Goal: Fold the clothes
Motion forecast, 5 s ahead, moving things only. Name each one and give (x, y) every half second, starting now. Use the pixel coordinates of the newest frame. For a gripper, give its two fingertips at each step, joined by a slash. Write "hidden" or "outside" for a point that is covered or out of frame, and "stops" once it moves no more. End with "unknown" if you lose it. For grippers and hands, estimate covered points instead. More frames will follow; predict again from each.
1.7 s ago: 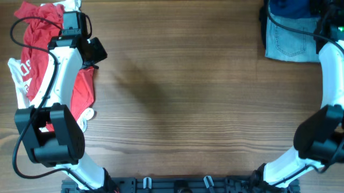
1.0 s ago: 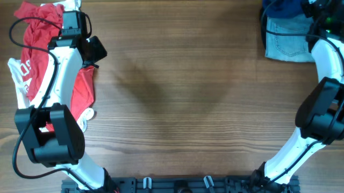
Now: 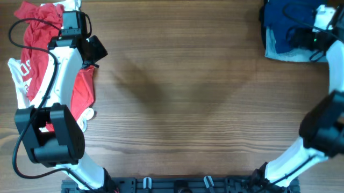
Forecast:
robot's right gripper: (295, 36)/(323, 37) outside (284, 31)/(307, 30) (289, 29)/(313, 28) outside (278, 16)/(301, 15) outside (277, 5)/outside (279, 12)/(304, 17) (269, 45)/(300, 51) (254, 93)/(279, 98)

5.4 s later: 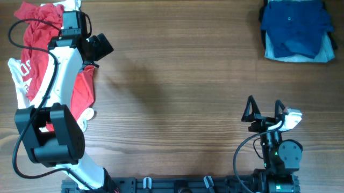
robot's left gripper: (83, 61)/(106, 48) (83, 61)/(106, 48) (83, 61)/(106, 48) (83, 61)/(106, 48) (82, 53)/(104, 40) (78, 54)/(105, 46) (77, 93)/(103, 85) (76, 101)/(103, 95) (76, 102)/(103, 96) (75, 103)/(103, 98) (77, 106)/(104, 100)

